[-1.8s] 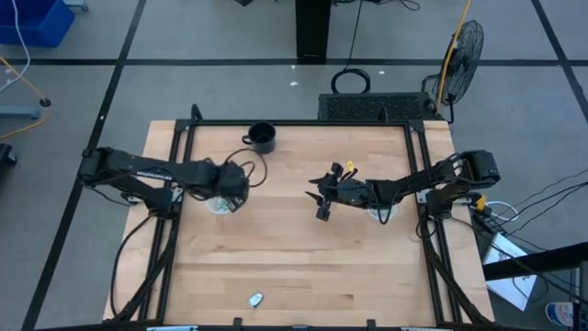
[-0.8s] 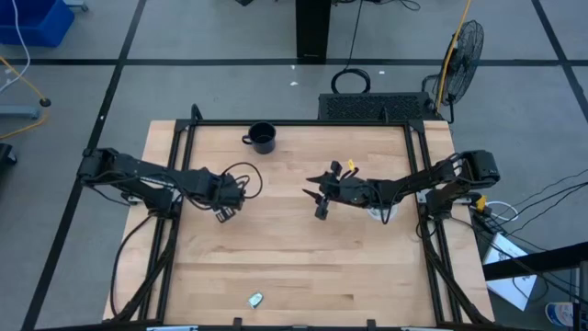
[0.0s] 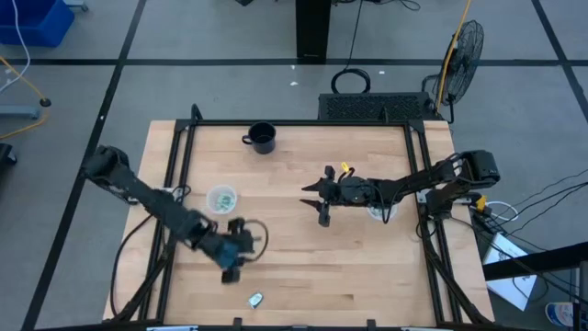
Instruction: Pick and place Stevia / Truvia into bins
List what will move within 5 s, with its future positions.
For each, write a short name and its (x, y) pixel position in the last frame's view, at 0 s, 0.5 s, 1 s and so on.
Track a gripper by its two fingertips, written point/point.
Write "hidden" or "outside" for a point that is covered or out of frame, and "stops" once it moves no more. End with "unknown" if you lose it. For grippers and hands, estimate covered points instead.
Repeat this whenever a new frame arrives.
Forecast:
small white and green sweetener packet: (255, 299) (255, 299) (255, 299) (256, 300) (257, 300) (272, 251) (286, 211) (293, 209) (294, 210) (294, 208) (294, 205)
robot's left gripper: (254, 252)/(254, 260) (258, 280)/(255, 295) (261, 282)/(257, 296) (261, 285)/(256, 300) (262, 289)/(256, 301) (274, 259)/(273, 260) (289, 207)/(289, 207) (290, 198)/(289, 201) (287, 180)/(287, 183) (287, 172)/(288, 180) (287, 173)/(288, 180)
robot's right gripper: (300, 198)/(301, 189) (300, 199)/(302, 189) (300, 198)/(302, 189) (300, 198)/(302, 189) (300, 199)/(302, 189) (300, 203)/(301, 194) (290, 208)/(291, 198) (290, 198)/(292, 191) (297, 203)/(298, 200) (294, 215)/(295, 204) (294, 209)/(296, 201)

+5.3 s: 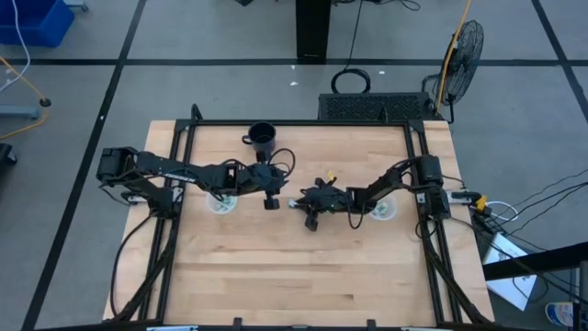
small white and green sweetener packet: (294, 203) hidden hidden hidden hidden (380, 214) stops
robot's left gripper: (286, 173)/(288, 180) (283, 172)/(284, 179) (282, 172)/(284, 180) (282, 172)/(284, 180) (279, 169)/(281, 176) (235, 150)/(238, 157) (214, 151)/(218, 158) (202, 155)/(203, 163) (221, 170)/(221, 178) (231, 186)/(230, 193) (233, 191)/(233, 198)
robot's right gripper: (294, 207)/(295, 204) (310, 200)/(310, 198) (366, 202)/(368, 201) (379, 210)/(381, 207) (379, 213)/(384, 209) (381, 189)/(383, 184) (366, 200)/(366, 194) (374, 210)/(372, 203) stops

